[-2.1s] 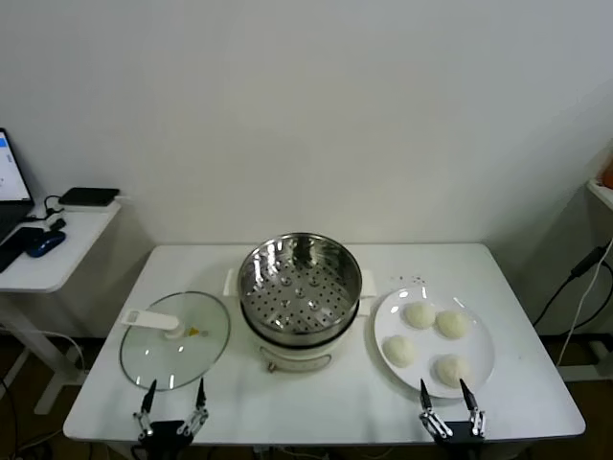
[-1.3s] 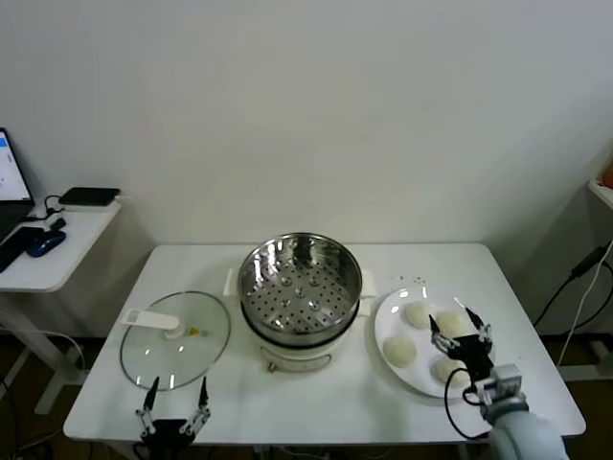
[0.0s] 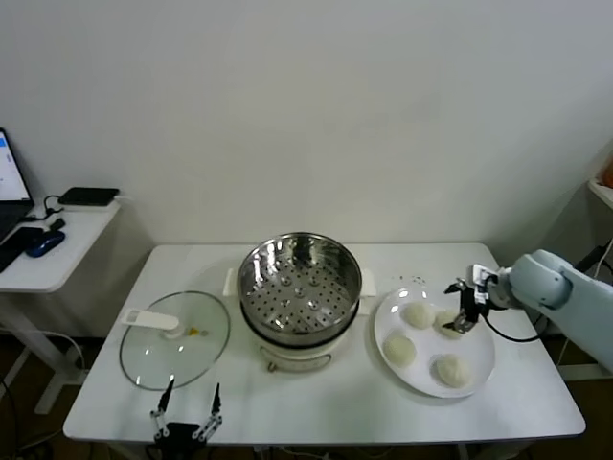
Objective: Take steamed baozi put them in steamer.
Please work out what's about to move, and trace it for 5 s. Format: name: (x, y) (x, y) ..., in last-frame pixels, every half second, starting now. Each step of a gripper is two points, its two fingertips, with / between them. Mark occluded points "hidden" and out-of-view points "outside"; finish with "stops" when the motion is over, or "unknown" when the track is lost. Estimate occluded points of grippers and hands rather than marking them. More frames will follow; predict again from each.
white baozi: (420, 314) (420, 314) (419, 314) (417, 312) (417, 310) (380, 281) (344, 251) (317, 252) (305, 267) (302, 271) (302, 271)
robot's left gripper: (173, 376)/(217, 379) (171, 379)/(214, 382) (168, 383)/(211, 386) (164, 383)/(207, 386) (164, 384)/(207, 387) (168, 384)/(211, 388) (169, 379)/(212, 384) stops
robot's right gripper: (446, 293)/(444, 326) (439, 290)/(445, 321) (426, 296)/(434, 326) (419, 298)/(425, 322) (419, 294)/(425, 315) (393, 250)/(406, 272) (334, 223)/(357, 241) (304, 244)/(329, 256) (291, 256)/(317, 267) (289, 248)/(319, 264) (334, 219)/(356, 247)

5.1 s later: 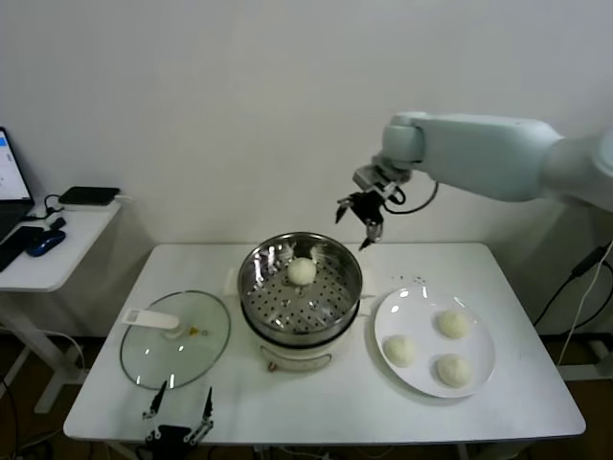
white baozi: (399, 350) (399, 350) (399, 350) (399, 350) (402, 346) (403, 331) (383, 285) (331, 264) (294, 277) (277, 288) (275, 292)
robot's right gripper: (350, 224)/(370, 253) (400, 284)/(412, 317) (406, 321)/(416, 355) (399, 330)/(406, 364) (399, 335)/(405, 360) (401, 318)/(409, 343) (381, 265)/(390, 291) (319, 247)/(328, 272) (282, 261)/(290, 285) (272, 276)/(279, 300) (280, 265)/(291, 297)

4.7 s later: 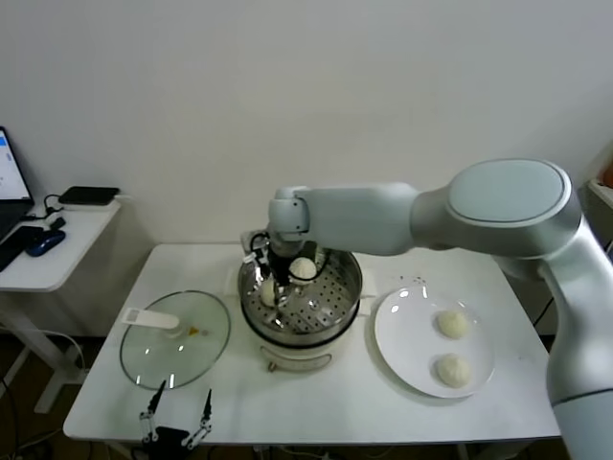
white baozi: (453, 370) (453, 370) (453, 370) (453, 370) (453, 370) (448, 353) (442, 335) (437, 318) (388, 309) (339, 300) (308, 299)
robot's left gripper: (165, 377)/(209, 386) (164, 380)/(208, 389) (169, 379)/(213, 388) (168, 384)/(211, 393) (168, 388)/(211, 397) (167, 388)/(210, 396) (167, 388)/(210, 397) (169, 387)/(212, 396) (171, 388)/(214, 398) (170, 389)/(212, 399) (166, 389)/(209, 399)
robot's right gripper: (270, 273)/(279, 302) (307, 257)/(321, 288) (404, 279)/(422, 313) (445, 319)/(461, 355) (451, 343)/(466, 379) (450, 347)/(464, 379) (446, 348)/(457, 373) (432, 302)/(446, 326) (373, 245)/(391, 268) (311, 261)/(337, 277) (296, 294)/(323, 303)

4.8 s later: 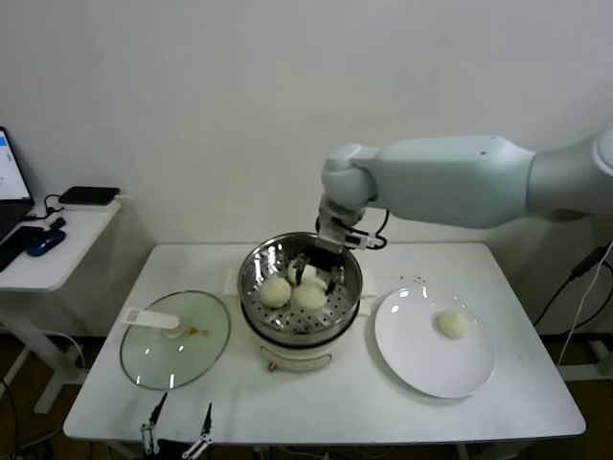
white baozi: (310, 294) (304, 306) (299, 316) stops
white baozi: (452, 324) (452, 324) (452, 324) (452, 324) (452, 324) (452, 324) (452, 324) (449, 315) (429, 278) (377, 247) (342, 257)
robot's right gripper: (300, 282)/(328, 293) (291, 306)/(318, 314) (291, 294)/(328, 306) (376, 261)/(408, 284) (451, 284)/(473, 315) (459, 304)/(474, 336) (455, 304)/(467, 335) (455, 309)/(464, 331) (435, 270)/(444, 293) (380, 225)/(389, 249) (340, 240)/(348, 264)

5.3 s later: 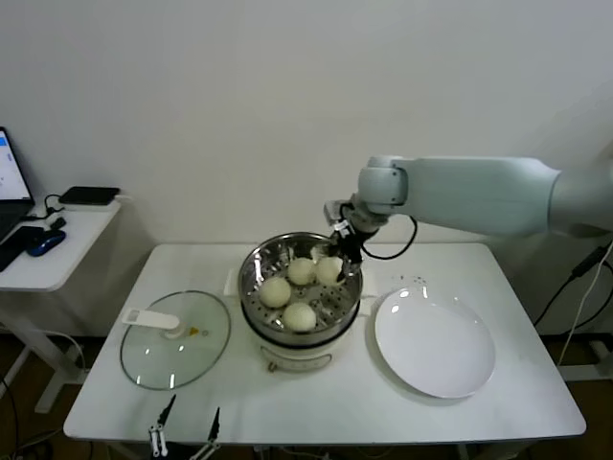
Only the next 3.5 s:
white baozi: (330, 271) (329, 291) stops
robot's right gripper: (334, 254)/(341, 278) (332, 276)/(340, 300) (332, 252)/(341, 285) (347, 210)/(341, 247) (378, 196)/(353, 227) (428, 232)/(389, 245) (464, 338)/(423, 339) (471, 354)/(429, 353)

